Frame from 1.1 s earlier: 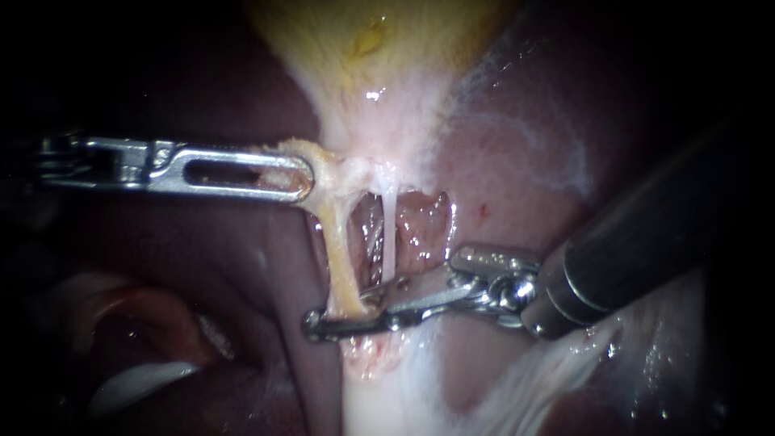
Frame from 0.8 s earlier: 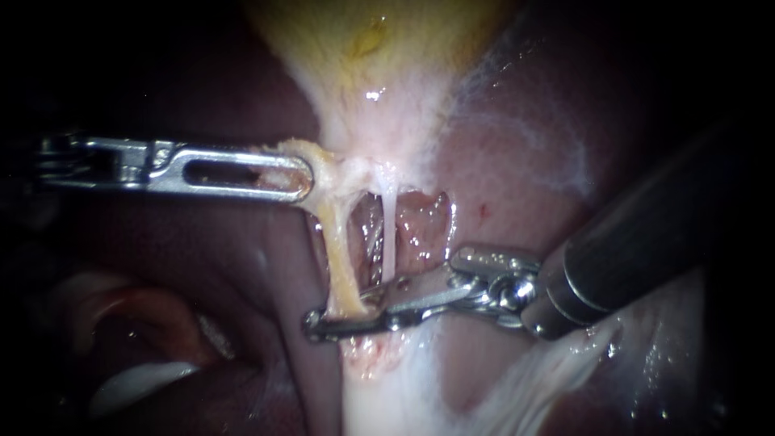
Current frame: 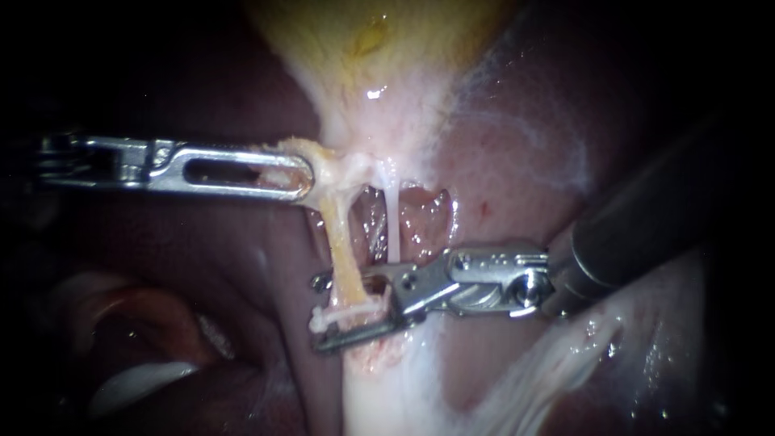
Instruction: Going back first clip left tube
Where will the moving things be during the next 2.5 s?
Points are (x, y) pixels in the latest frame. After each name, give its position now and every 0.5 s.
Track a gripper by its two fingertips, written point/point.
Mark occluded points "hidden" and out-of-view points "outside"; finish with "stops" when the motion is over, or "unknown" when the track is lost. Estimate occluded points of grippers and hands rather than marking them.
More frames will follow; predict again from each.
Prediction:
yellowish tube (cystic duct): (340, 252) (340, 252) (340, 252) (351, 255) (363, 257) (369, 259)
left gripper: (314, 179)/(309, 172) (314, 179)/(309, 172) (314, 179)/(309, 172) (335, 183)/(329, 175) (357, 186)/(350, 178) (369, 188)/(362, 179)
right gripper: (312, 282)/(315, 346) (360, 262)/(351, 333) (430, 218)/(436, 292) (443, 217)/(448, 292) (457, 215)/(460, 292) (465, 214)/(467, 292)

